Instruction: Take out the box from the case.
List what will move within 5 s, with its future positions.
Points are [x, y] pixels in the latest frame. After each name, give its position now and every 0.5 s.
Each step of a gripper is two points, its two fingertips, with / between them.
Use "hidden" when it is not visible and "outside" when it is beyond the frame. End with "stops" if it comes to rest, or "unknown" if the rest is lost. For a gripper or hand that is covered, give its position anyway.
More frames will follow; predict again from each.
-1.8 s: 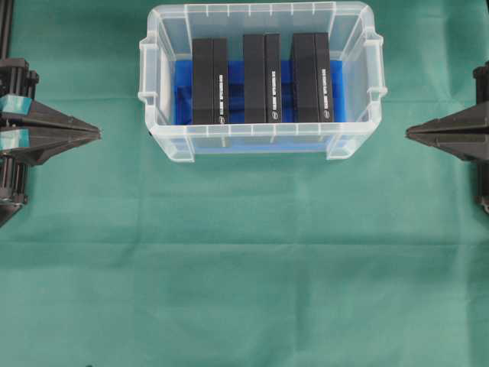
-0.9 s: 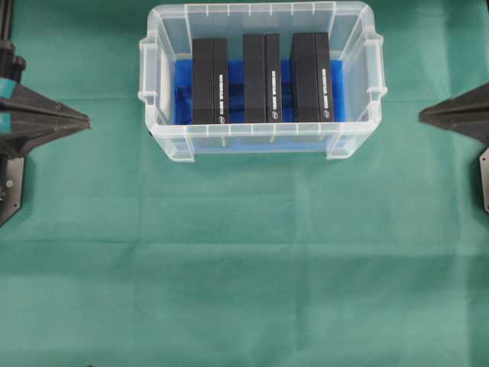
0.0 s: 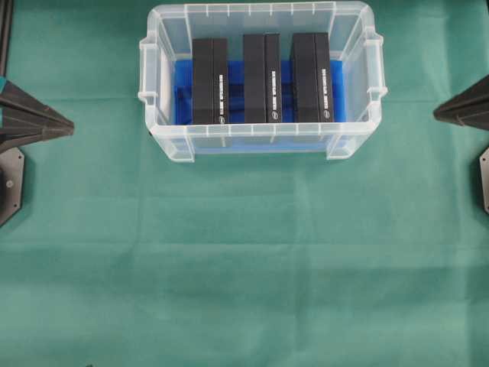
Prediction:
robot's left gripper: [65, 123]/[65, 124] [43, 136]/[43, 137] [30, 141]/[31, 142] [29, 131]/[30, 131] [20, 133]/[21, 133] [19, 110]/[20, 110] [24, 71]/[25, 71] [19, 72]/[23, 73] outside/[47, 76] stops
robot's right gripper: [438, 118]/[438, 115] [461, 130]/[461, 128] [476, 120]/[478, 118] [472, 121]/[474, 120] [481, 120]/[483, 119] [477, 98]/[479, 97] [472, 45]/[474, 45] [466, 43]/[468, 43] [435, 45]/outside [435, 44]/outside [429, 41]/outside

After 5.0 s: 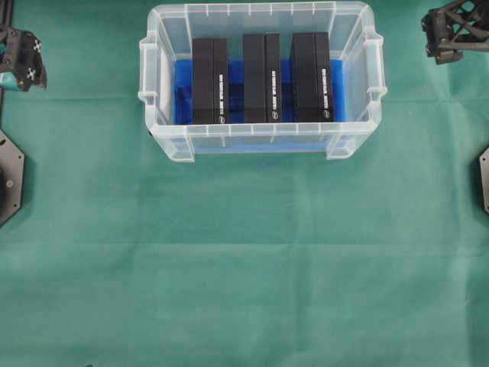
robot's right gripper: [431, 42]/outside [373, 38]/[431, 35] [310, 38]/[368, 33] [262, 57]/[319, 52] [235, 58]/[291, 54] [235, 59]/[291, 54] [235, 59]/[291, 54] [234, 59]/[290, 54] [232, 64]/[288, 59] [233, 68]/[287, 62] [235, 72]/[288, 66]

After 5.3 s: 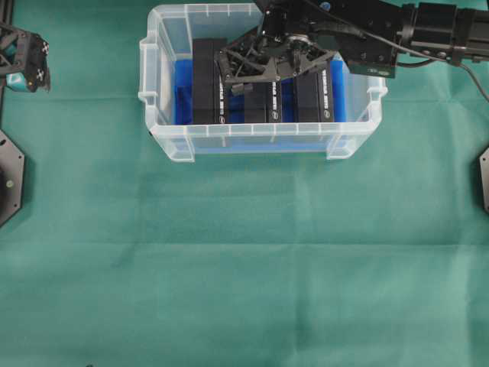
black rectangular box: [262, 86] [262, 86] [263, 86] [264, 86] [266, 86] [264, 83] [268, 69] [269, 54] [269, 39] [268, 31] [268, 30]
robot's right gripper: [235, 73]/[288, 67] [234, 77]/[286, 72] [237, 78]/[288, 74] [244, 77]/[282, 76] [245, 77]/[283, 76] [240, 70]/[279, 69] [242, 49]/[284, 48] [243, 13]/[289, 13] outside outside outside

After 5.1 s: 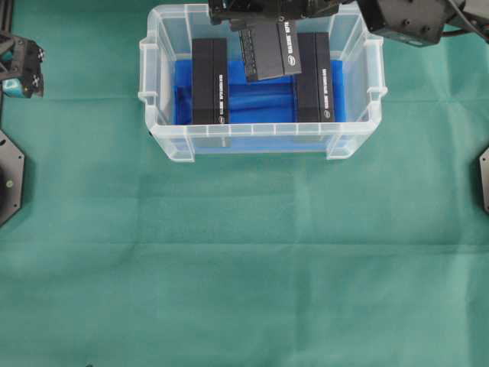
black rectangular box: [268, 30] [270, 39] [268, 72] [274, 125] [278, 179] [283, 216] [282, 227] [281, 237] [279, 242] stops
robot's left gripper: outside/[45, 84] outside/[44, 84] outside/[38, 86] outside/[26, 90] stops
robot's right gripper: outside [241, 8]/[290, 6] [236, 45]/[286, 42] [241, 96]/[292, 95] [257, 156]/[309, 158] [267, 201]/[320, 203] [266, 208]/[319, 210] [258, 222]/[308, 223] [259, 229]/[303, 231] [265, 228]/[305, 231] [261, 226]/[300, 228]

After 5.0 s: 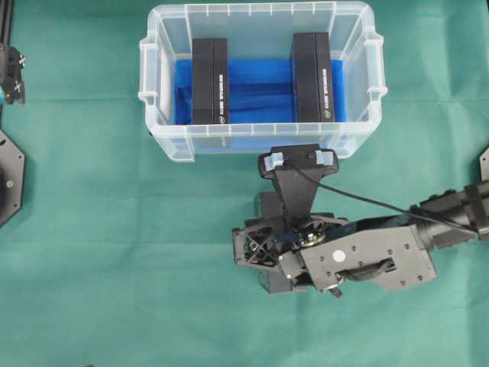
robot's right gripper: [262, 226]/[301, 227] [259, 226]/[298, 227] [255, 216]/[309, 219] [244, 213]/[301, 215] [244, 196]/[308, 195] [247, 194]/[312, 192] [315, 204]/[381, 202] [400, 203]/[467, 201] [414, 182]/[481, 179] [425, 94]/outside [422, 39]/[484, 35]

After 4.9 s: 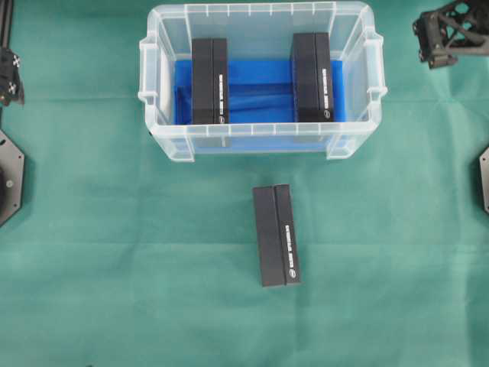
robot's left gripper: outside/[25, 91] outside/[26, 90] outside/[28, 89] [10, 74]/[66, 76] [74, 59]/[133, 62] [153, 54]/[213, 60] [176, 50]/[236, 56] [172, 54]/[233, 59] [170, 57]/[230, 61] [174, 64]/[233, 69] [184, 75]/[240, 79]
robot's right gripper: [423, 42]/[485, 37] [421, 40]/[482, 36] [421, 41]/[482, 37] [420, 41]/[481, 37] [416, 37]/[477, 34] [414, 36]/[474, 32] [414, 36]/[473, 33] [413, 37]/[472, 33] [413, 39]/[473, 35] stops

